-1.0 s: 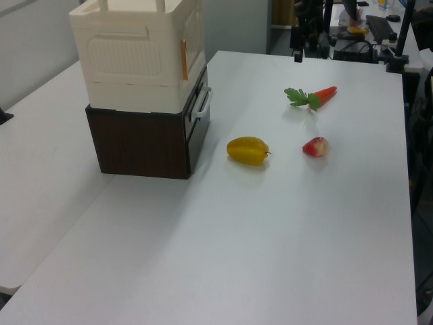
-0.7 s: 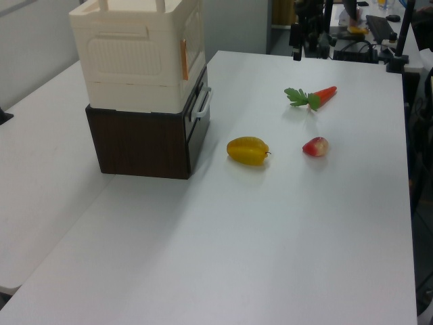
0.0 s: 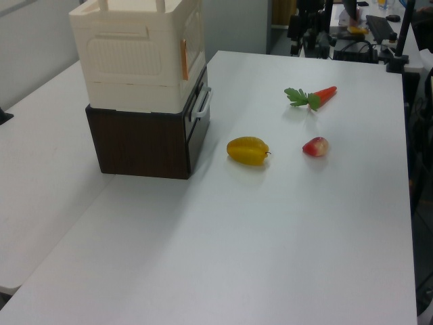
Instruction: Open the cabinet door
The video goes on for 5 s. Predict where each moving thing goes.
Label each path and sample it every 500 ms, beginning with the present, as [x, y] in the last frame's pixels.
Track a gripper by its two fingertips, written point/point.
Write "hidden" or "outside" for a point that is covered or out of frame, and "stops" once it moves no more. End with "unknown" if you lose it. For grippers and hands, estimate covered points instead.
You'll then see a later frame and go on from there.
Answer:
cream cabinet door with orange handle: [193, 42] [193, 42] [193, 42] [193, 42] [193, 42] [192, 42] [189, 43] [192, 43] [207, 41] [230, 36] [241, 31]
gripper: [310, 50]/[295, 55] [279, 56]/[265, 60] [240, 42]/[225, 45] [218, 44]/[205, 48] [199, 41]/[187, 45] [184, 52]/[174, 57] [179, 55]/[175, 57] [186, 54]/[184, 55] [220, 48]/[219, 50] [271, 38]/[269, 41] [306, 33]/[299, 42]

